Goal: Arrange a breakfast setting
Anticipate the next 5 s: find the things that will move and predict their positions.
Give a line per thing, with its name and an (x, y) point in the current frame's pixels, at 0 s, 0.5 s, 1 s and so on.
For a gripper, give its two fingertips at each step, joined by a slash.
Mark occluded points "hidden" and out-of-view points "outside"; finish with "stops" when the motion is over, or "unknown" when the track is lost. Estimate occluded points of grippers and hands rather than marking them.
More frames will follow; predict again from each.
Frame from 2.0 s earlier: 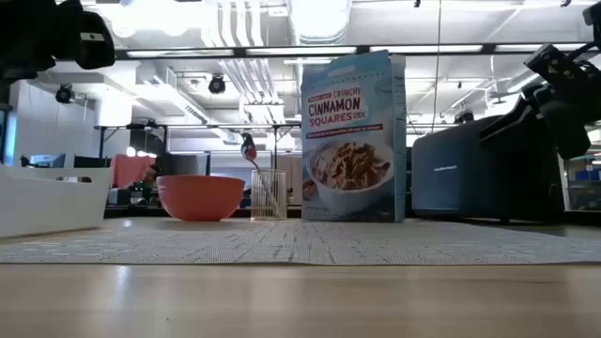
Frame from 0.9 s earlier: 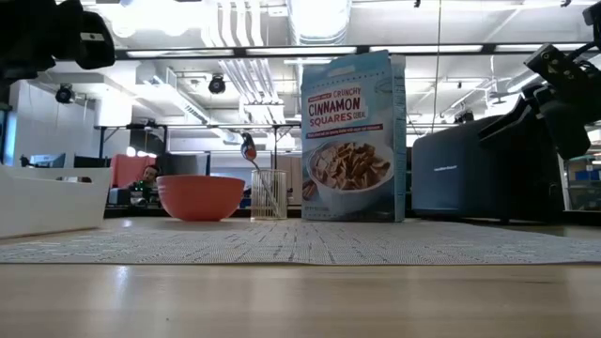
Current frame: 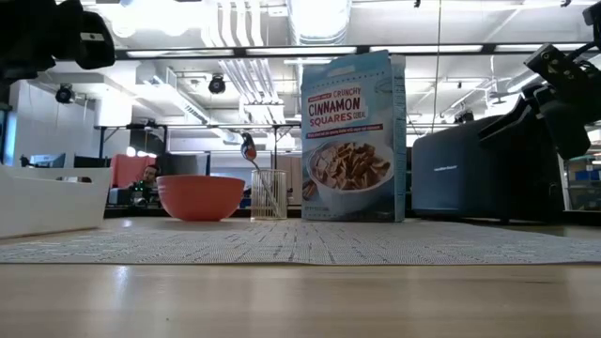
robot's left gripper: (74, 4)/outside (74, 4)/outside (74, 4)/outside (74, 4)/outside (74, 4)/outside (74, 4)/outside (74, 4)/outside (74, 4)/outside (74, 4)/outside (74, 4)/outside outside

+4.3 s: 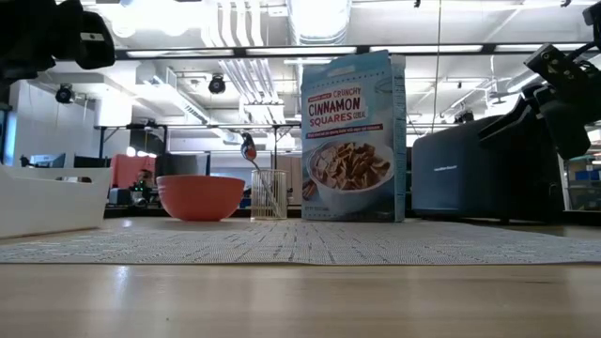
robot's left gripper: (74, 4)/outside (74, 1)/outside (148, 47)/(149, 40) (157, 34)/(157, 26) (173, 38)/(172, 28) (184, 57)/(185, 45) (192, 63)/(198, 41) (195, 57)/(204, 36) (189, 69)/(203, 50) (173, 96)/(179, 78) (184, 136)/(175, 125)

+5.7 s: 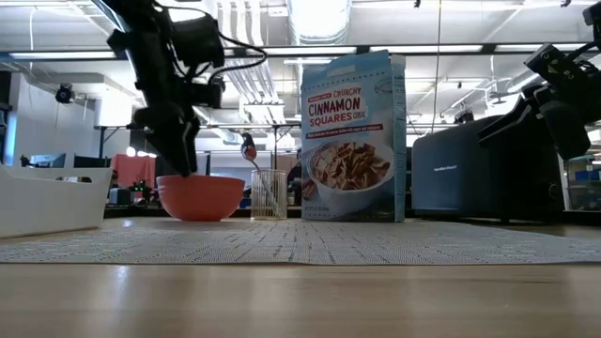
red bowl: (200, 197) (200, 197) (194, 196) (208, 172) (265, 151) (325, 163) (366, 183) (372, 184) (377, 187) (377, 193) (377, 194)
robot's left gripper: (194, 172)/(187, 176) (190, 193)/(189, 196) (188, 196)/(188, 197) (207, 162)/(207, 162) (263, 127)/(263, 127) (332, 141)/(332, 141) (356, 172)/(356, 172) (360, 168)/(360, 167) (372, 122)/(372, 113) (343, 71)/(335, 66) (303, 85)/(300, 83)

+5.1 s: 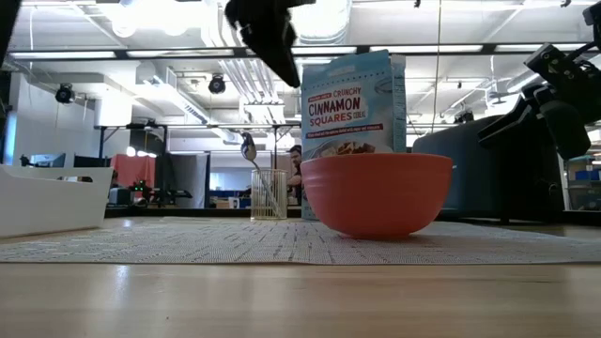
blue cinnamon cereal bag: (353, 139) (353, 139) (353, 139) (353, 139) (353, 139) (353, 139) (356, 139) (363, 138) stops
robot's left gripper: (295, 86)/(292, 85) (286, 77)/(292, 75) (275, 89)/(283, 88) (289, 109)/(291, 103) (302, 118)/(301, 110) (303, 112)/(295, 104) (307, 107)/(299, 100) (323, 113)/(312, 102) (318, 107)/(309, 97) (310, 116)/(301, 105) (318, 120)/(301, 104)

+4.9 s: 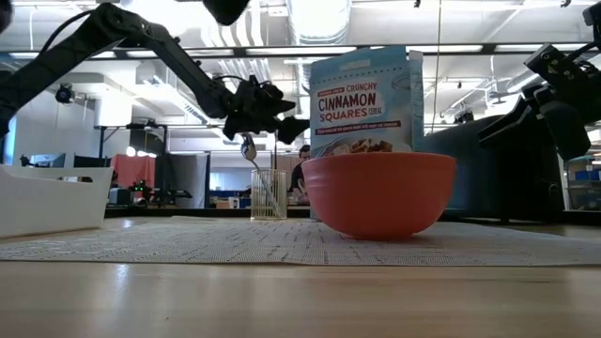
blue cinnamon cereal bag: (366, 136) (366, 136) (366, 136) (365, 135) (362, 133) (360, 99) (321, 52) (279, 39) (262, 39) (245, 39) (221, 115)
metal spoon: (260, 173) (260, 173) (260, 173) (260, 173) (260, 173) (260, 173) (260, 173) (257, 174) (264, 175) (271, 177) (272, 177)
robot's left gripper: (314, 120)/(296, 104) (333, 121)/(320, 107) (343, 117)/(328, 102) (343, 112)/(328, 95) (338, 108)/(333, 101) (333, 64)/(333, 64) (306, 32)/(306, 32) (262, 20)/(262, 20) (222, 11)/(222, 11) (226, 15)/(226, 15) (209, 75)/(209, 75)

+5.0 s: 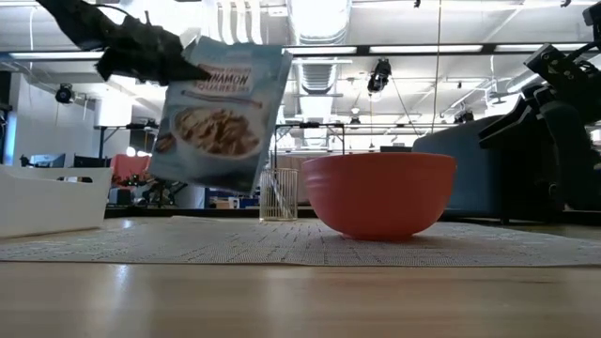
blue cinnamon cereal bag: (221, 115) (177, 136) (175, 131) (183, 138) (187, 145) (179, 148) (168, 148) (156, 148) (144, 148) (136, 148) (127, 148)
robot's left gripper: (209, 75)/(209, 75) (177, 99)/(177, 99) (173, 95)/(173, 95) (179, 99)/(179, 99) (183, 111)/(183, 111) (168, 119)/(168, 119) (158, 121)/(158, 121) (134, 121)/(134, 121) (121, 115)/(121, 115) (102, 113)/(102, 113) (109, 118)/(109, 118)

